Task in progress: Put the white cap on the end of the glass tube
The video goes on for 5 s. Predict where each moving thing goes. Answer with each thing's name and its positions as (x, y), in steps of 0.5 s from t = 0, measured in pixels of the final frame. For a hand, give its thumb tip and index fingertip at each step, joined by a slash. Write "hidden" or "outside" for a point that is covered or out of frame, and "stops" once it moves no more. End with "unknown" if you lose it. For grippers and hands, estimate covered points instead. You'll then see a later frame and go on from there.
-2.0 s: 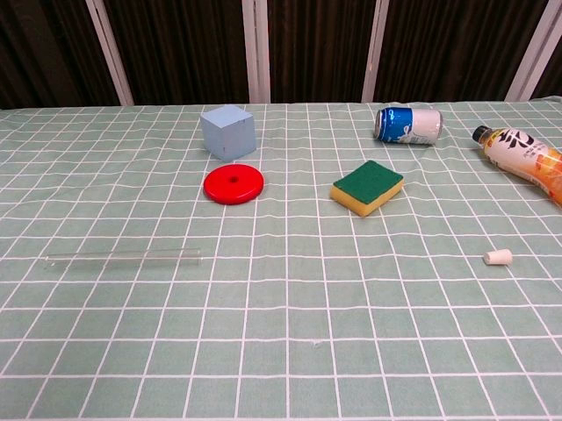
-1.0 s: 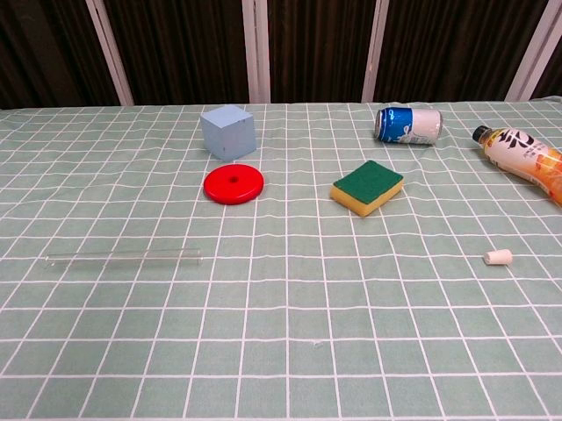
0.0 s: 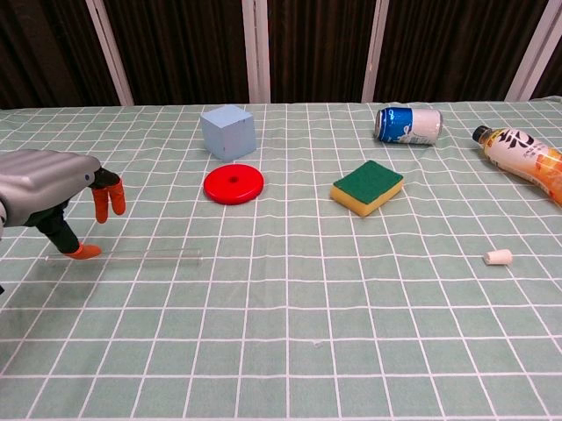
clear glass tube: (124, 257) (124, 257) (124, 257) (124, 259) (131, 243) (128, 187) (109, 129) (107, 108) (106, 113) (105, 118) (106, 123)
left robot hand: (98, 251)/(119, 211) (101, 268)/(119, 238) (109, 275)/(122, 251) (113, 266)/(124, 253) (121, 250)/(132, 237) (115, 199)/(127, 184) (91, 144)/(102, 130) (88, 124)/(100, 111) (87, 128)/(99, 115) (87, 132)/(99, 119) (87, 137)/(99, 124)
right robot hand: outside outside outside outside outside outside outside (557, 244)/(546, 217) (529, 256)/(521, 232) (516, 265)/(509, 243) (508, 266)/(502, 245)

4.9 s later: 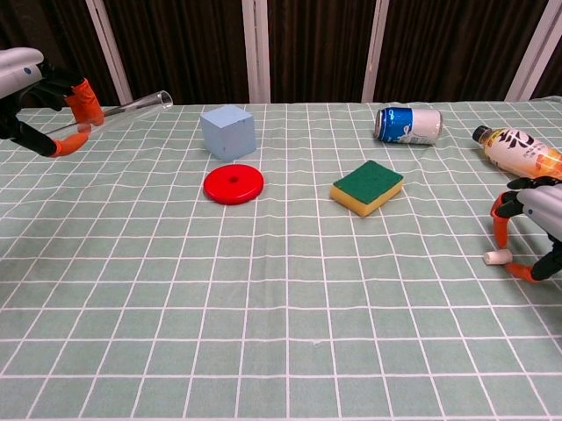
clear glass tube: (105, 122) (107, 127) (128, 126) (171, 135) (217, 128) (229, 137) (238, 148) (250, 153) (256, 156) (259, 158) (261, 160)
small white cap: (498, 257) (496, 255) (482, 148) (445, 54) (398, 64) (366, 76) (348, 85) (339, 93) (336, 97) (335, 101) (331, 104)
left robot hand: (87, 136)/(98, 123) (88, 142)/(99, 130) (115, 140)/(124, 130) (162, 149)/(168, 139) (208, 143)/(212, 134) (221, 151)/(223, 143) (232, 163)/(234, 155) (243, 166)/(245, 159) (249, 169)/(251, 163) (252, 172)/(253, 165) (255, 173)/(256, 167)
right robot hand: (508, 267)/(501, 246) (505, 265)/(502, 245) (489, 159)/(488, 137) (453, 65)/(452, 39) (407, 74)/(405, 50) (375, 86)/(371, 63) (358, 94)/(353, 72) (349, 102)/(344, 80) (347, 106)/(342, 84) (345, 110)/(340, 88) (342, 113)/(336, 91)

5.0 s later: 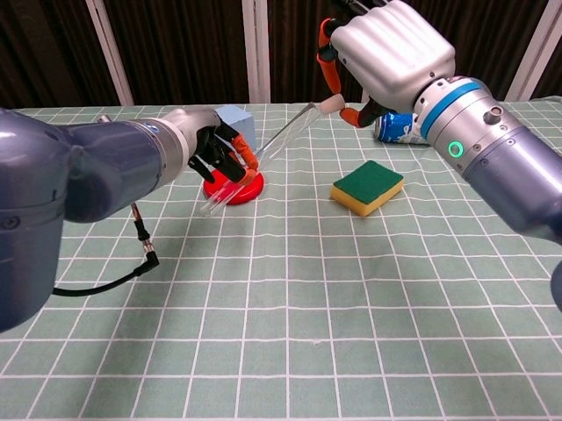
clear glass tube: (261, 160) (265, 162) (268, 163) (272, 162) (272, 162) (272, 160) (250, 166) (213, 196) (190, 234) stops
small white cap: (331, 104) (331, 103) (333, 108) (334, 109) (334, 112) (335, 116) (321, 136) (285, 201) (260, 236) stops
left robot hand: (255, 173)/(256, 167) (258, 177)/(259, 170) (261, 176)/(262, 169) (265, 176)/(266, 169) (266, 176)/(267, 169) (264, 173)/(265, 166) (243, 176)/(245, 168) (203, 201)/(210, 190) (172, 236)/(189, 206) (148, 229)/(171, 163) (26, 164)/(44, 97)
right robot hand: (342, 113)/(336, 91) (342, 111)/(336, 90) (342, 117)/(337, 96) (344, 116)/(339, 95) (345, 119)/(334, 87) (350, 122)/(317, 48) (373, 118)/(334, 25) (399, 111)/(363, 13) (415, 111)/(383, 13) (434, 116)/(410, 13) outside

